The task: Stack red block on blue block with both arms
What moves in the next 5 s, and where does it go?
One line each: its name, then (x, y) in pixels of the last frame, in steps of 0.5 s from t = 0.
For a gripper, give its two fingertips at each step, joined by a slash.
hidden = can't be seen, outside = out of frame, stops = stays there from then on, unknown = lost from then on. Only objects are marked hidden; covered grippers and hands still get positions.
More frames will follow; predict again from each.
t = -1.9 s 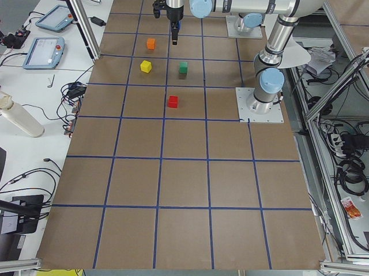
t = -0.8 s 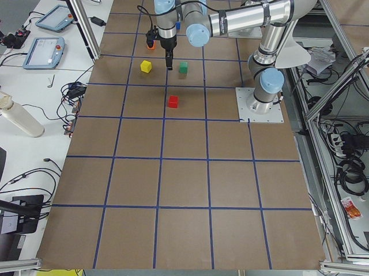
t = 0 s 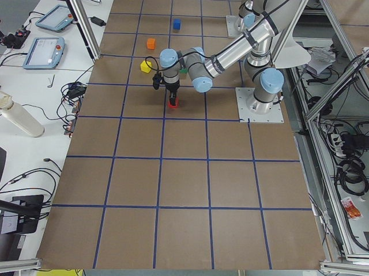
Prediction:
red block: (173, 102) (173, 102) (169, 97) (169, 84) (171, 64) (173, 45) (175, 43) (177, 46) (178, 48) stops
robot's left gripper: (174, 106)/(176, 93) (175, 108)/(176, 96) (172, 105)/(174, 98) (165, 83)/(167, 77) (168, 53)/(169, 47) (174, 45)/(175, 40) (177, 47)/(177, 42) (178, 50)/(179, 44) (174, 47)/(175, 38) (164, 48)/(165, 38) (163, 50)/(164, 39)
robot's right gripper: outside outside outside outside outside outside outside outside outside (178, 4)/outside (178, 29)/(183, 21)

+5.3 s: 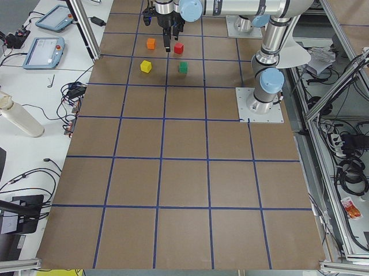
red block: (179, 48) (179, 48) (179, 48) (178, 45) (176, 33) (175, 21) (175, 16) stops
robot's left gripper: (168, 52)/(169, 40) (172, 55)/(173, 43) (172, 56)/(173, 44) stops
robot's right gripper: (177, 40)/(182, 33) (172, 48)/(178, 41) (175, 50)/(180, 42) (177, 50)/(181, 44) (174, 38)/(176, 33) (172, 19)/(174, 15) (174, 16)/(176, 11) (176, 18)/(178, 13) stops

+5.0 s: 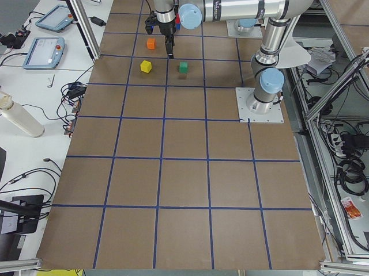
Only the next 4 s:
robot's left gripper: (172, 58)/(173, 47) (172, 58)/(173, 47) (172, 56)/(173, 45) (173, 54)/(173, 43) (173, 53)/(174, 42) (174, 52)/(174, 41) (169, 51)/(169, 39) (165, 47)/(165, 35) (165, 44)/(166, 33)
robot's right gripper: (175, 19)/(177, 14) (173, 13)/(175, 6) outside outside outside outside outside stops

